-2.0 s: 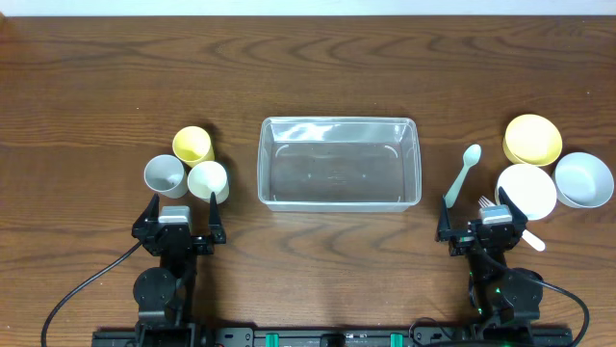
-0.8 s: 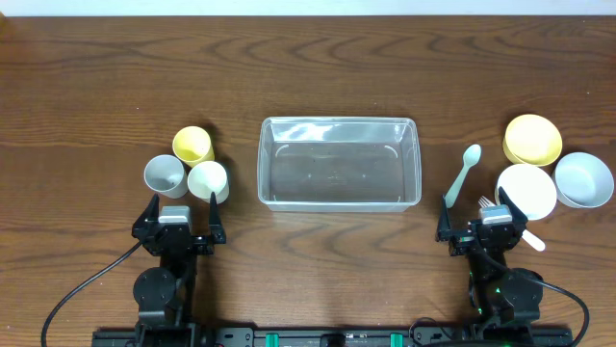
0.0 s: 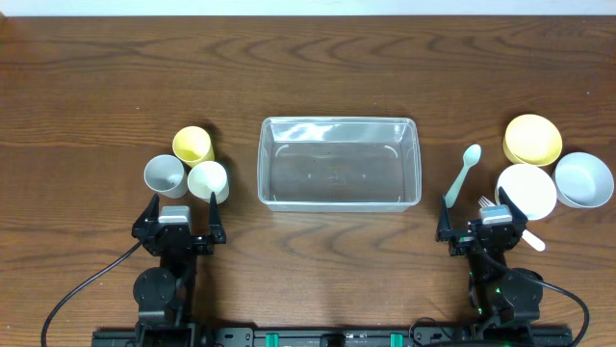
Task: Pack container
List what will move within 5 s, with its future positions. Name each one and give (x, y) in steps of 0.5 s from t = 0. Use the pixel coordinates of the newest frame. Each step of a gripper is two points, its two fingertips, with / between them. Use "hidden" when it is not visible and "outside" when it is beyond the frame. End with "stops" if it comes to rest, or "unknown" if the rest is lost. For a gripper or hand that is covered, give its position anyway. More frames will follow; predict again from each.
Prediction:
white cup: (208, 181) (208, 181) (208, 181) (208, 181) (208, 181) (205, 184) hidden hidden hidden (284, 152) (283, 150)
robot's left gripper: (159, 196)/(211, 195) (160, 204)/(211, 199) (142, 199)/(198, 190) (174, 179)/(213, 171) (204, 184)/(240, 180) (212, 189)/(223, 188) (223, 191)/(223, 191) (247, 128)/(248, 128) (293, 152)/(294, 153) (286, 155)/(301, 161) (222, 79)/(262, 88)
robot's right gripper: (442, 196)/(497, 189) (446, 195)/(499, 192) (454, 169)/(508, 174) (445, 153)/(496, 159) (443, 155)/(494, 162) (443, 157)/(494, 164) stops

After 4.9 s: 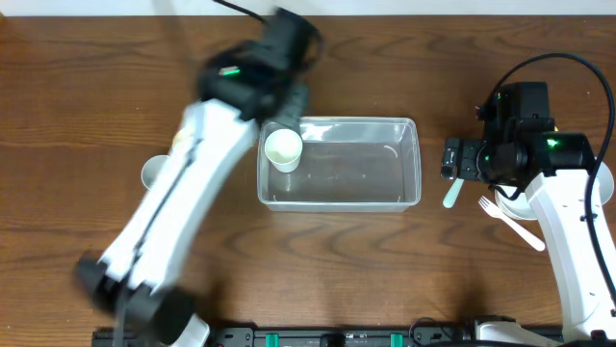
yellow cup: (193, 147) (193, 147) (193, 147) (207, 144) (230, 137) (257, 156) (282, 183) (284, 184) stops
robot's left gripper: (255, 92)/(290, 104) (186, 129)/(219, 126) (204, 149)/(217, 148) (210, 148)/(211, 148) (229, 118)/(230, 118) (292, 169)/(293, 170) (293, 191)/(295, 191) (279, 188)/(294, 196) (171, 116)/(205, 116) (171, 184)/(196, 177) (184, 180)/(185, 180)

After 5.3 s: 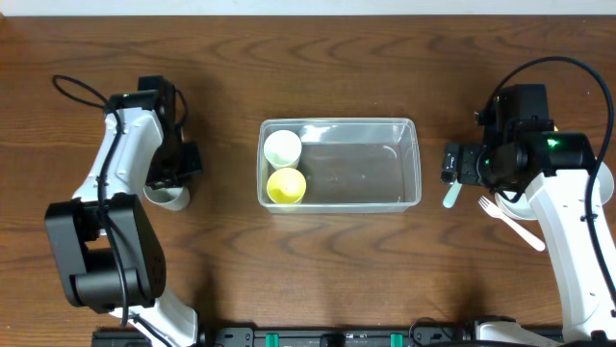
grey cup: (167, 190) (200, 146) hidden (320, 151) stops
white bowl: (526, 192) (526, 192) (526, 192) (526, 192) (526, 192) (526, 192) (526, 192) (527, 193) (530, 195) (518, 166) (466, 129)
robot's left gripper: (184, 185)/(185, 184) (284, 116)/(285, 116) (333, 150)/(333, 150) (327, 159)/(334, 163) (308, 116)/(334, 132) (171, 85)/(212, 81) (178, 131)/(212, 122) stops
robot's right gripper: (444, 167)/(495, 174) (444, 166)/(495, 173) (444, 166)/(495, 173) (444, 166)/(495, 173) (444, 166)/(495, 173) (485, 143)/(539, 157) (492, 179)/(540, 195) (492, 189)/(511, 195) (500, 190)/(502, 191) (500, 185)/(500, 185) (417, 107)/(417, 107)

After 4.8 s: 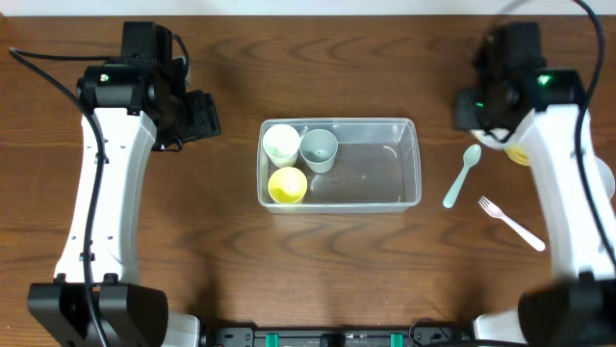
white bowl: (500, 122) (397, 143) (388, 153) (385, 160) stops
yellow bowl: (532, 140) (532, 140) (532, 140) (532, 140) (532, 140) (531, 140) (526, 142) (525, 141) (477, 125) (409, 126) (387, 158)
robot's right gripper: (465, 112)/(465, 112) (354, 147)/(354, 147) (359, 164)/(359, 164) (361, 156)/(378, 151) (470, 86)/(519, 88) (484, 133)/(522, 140) (489, 143)/(503, 145) (498, 144)/(498, 144) (456, 94)/(456, 94) (364, 143)/(364, 143) (361, 156)/(373, 151)

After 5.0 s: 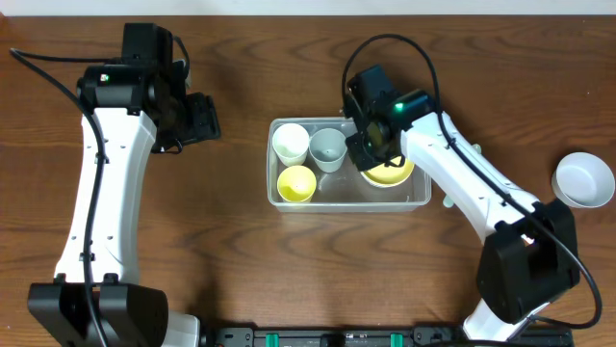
grey bowl: (583, 180) (583, 180) (582, 182) (579, 191) (577, 197) (530, 163) (438, 117) (388, 142) (387, 154) stops
robot's right gripper: (361, 156)/(373, 151) (526, 98)/(549, 106) (579, 164)/(598, 180) (545, 181)/(561, 196) (552, 188)/(552, 189) (536, 123)/(536, 123) (380, 122)/(380, 122) (360, 156)/(361, 155) (395, 126)/(413, 121) (423, 122)/(447, 115) (356, 162)/(372, 153)

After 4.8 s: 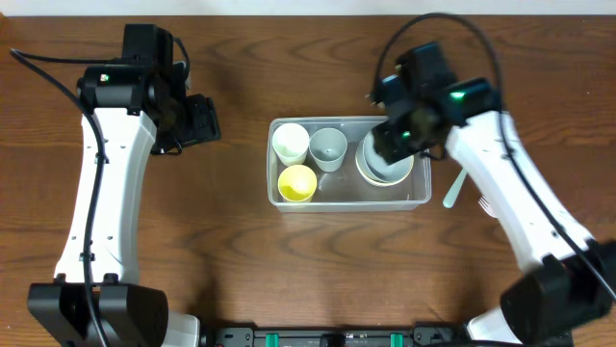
robot's right gripper: (375, 150)/(394, 140) (353, 162)/(369, 154) (360, 162)/(362, 160) (370, 157)/(370, 157) (371, 146)/(386, 138) (373, 145)/(393, 136) (538, 112)/(583, 154) (520, 169)/(527, 215) (511, 203)/(507, 240) (507, 197)/(500, 241) (500, 203)/(494, 245)

